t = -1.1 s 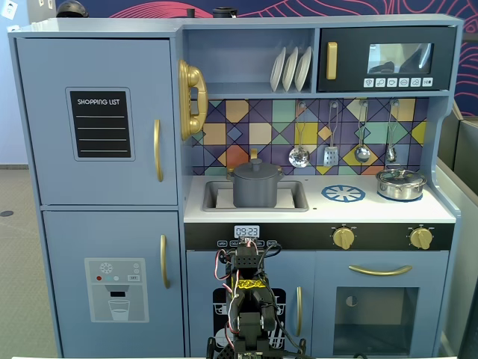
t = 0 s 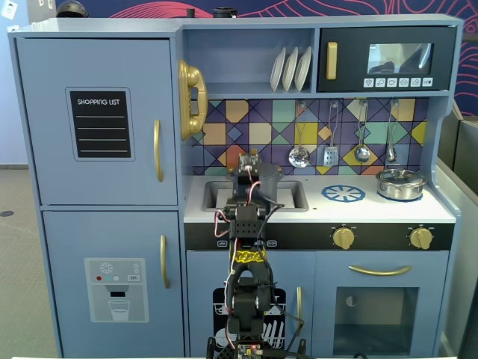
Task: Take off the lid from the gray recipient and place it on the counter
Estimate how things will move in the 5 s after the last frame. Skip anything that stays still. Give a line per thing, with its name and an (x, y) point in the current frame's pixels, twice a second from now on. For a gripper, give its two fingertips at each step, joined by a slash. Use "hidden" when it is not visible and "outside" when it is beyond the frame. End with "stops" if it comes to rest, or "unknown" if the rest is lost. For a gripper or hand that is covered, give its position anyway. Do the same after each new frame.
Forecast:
gray pot lid: (255, 170) (255, 170) (255, 170) (255, 170) (255, 169) (264, 153) (315, 176) (340, 191) (340, 198) (339, 203) (339, 203)
black robot gripper: (245, 182)/(254, 182) (249, 166)/(274, 168) (250, 165)/(276, 166) (252, 164)/(266, 164) (252, 162)/(261, 162) (259, 147)/(268, 147) (310, 170)/(318, 171) (335, 184)/(343, 187) (335, 191)/(343, 193) (334, 192)/(344, 194) (332, 186)/(346, 188)

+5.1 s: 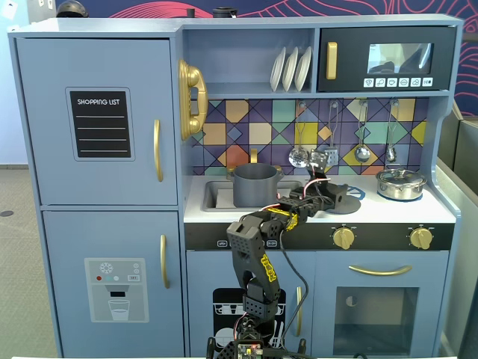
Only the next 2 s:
black robot gripper: (332, 185)/(347, 187) (291, 185)/(310, 189) (256, 225)/(269, 228) (248, 252)/(255, 253) (246, 260)/(252, 260)

